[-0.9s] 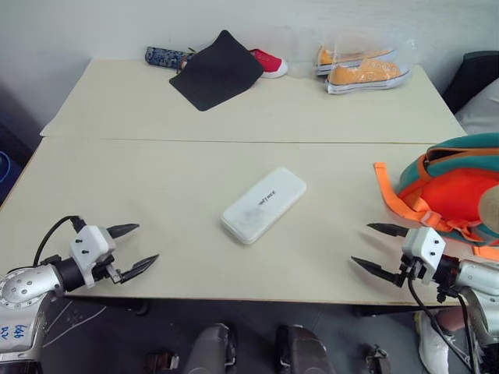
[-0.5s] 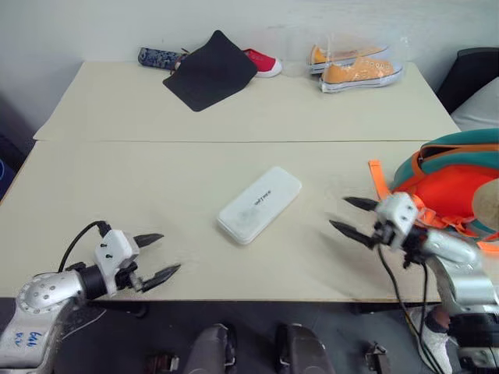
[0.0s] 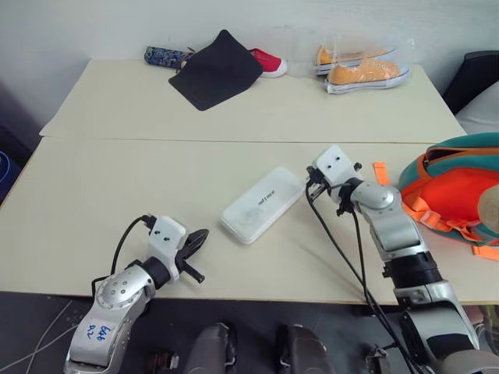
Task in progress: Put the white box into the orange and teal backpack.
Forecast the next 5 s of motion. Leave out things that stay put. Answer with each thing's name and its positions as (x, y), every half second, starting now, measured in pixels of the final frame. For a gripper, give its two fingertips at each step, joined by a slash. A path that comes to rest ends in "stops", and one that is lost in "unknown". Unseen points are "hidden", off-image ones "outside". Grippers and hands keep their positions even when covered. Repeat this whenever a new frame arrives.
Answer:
white box: (262, 206) (262, 206) (259, 217) (257, 228) (256, 232) (252, 233) (257, 227) (267, 226) (278, 225) (242, 195) (198, 171)
orange and teal backpack: (462, 189) (462, 189) (462, 189) (462, 189) (462, 189) (462, 189) (462, 189) (462, 189) (462, 189) (442, 181) (367, 195)
tan plush zipper charm: (494, 208) (494, 208) (494, 208) (494, 208) (494, 208) (494, 208) (494, 208) (494, 208) (494, 208) (406, 156) (298, 176)
left gripper: (207, 230)/(209, 232) (219, 225)/(221, 228) (209, 221)/(208, 224) (198, 217)/(195, 221) (216, 224)/(207, 231) (236, 223)/(228, 235) (244, 227)/(239, 233) (251, 232)/(246, 233) (258, 238)/(254, 232) (230, 210)/(227, 205) (191, 188)/(188, 182)
right gripper: (307, 185)/(306, 190) (295, 178)/(296, 181) (302, 199)/(303, 202) (310, 221)/(310, 223) (310, 226)/(310, 228) (300, 231)/(300, 234) (314, 237)/(313, 242) (393, 231)/(393, 235) (471, 224)/(473, 229) (377, 209)/(380, 212) (312, 250)/(319, 249)

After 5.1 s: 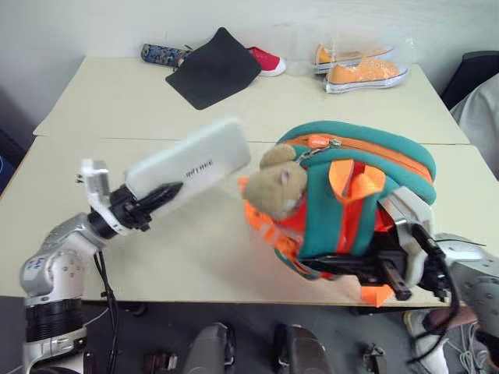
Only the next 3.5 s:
tan plush zipper charm: (276, 184) (295, 192) (308, 195) (313, 214) (311, 207) (299, 202) (267, 193) (246, 194)
left gripper: (183, 184)/(179, 178) (228, 177)/(225, 177) (296, 179)/(294, 184) (331, 161)/(321, 199) (308, 168)/(306, 227) (291, 174)/(297, 233) (261, 177)/(267, 212) (243, 187)/(248, 203)
right gripper: (300, 261)/(308, 259) (324, 256)/(330, 254) (331, 252)/(336, 250) (328, 254)/(334, 252) (328, 245)/(334, 244) (332, 241)/(337, 240) (337, 242)/(342, 241) (340, 241)/(345, 240)

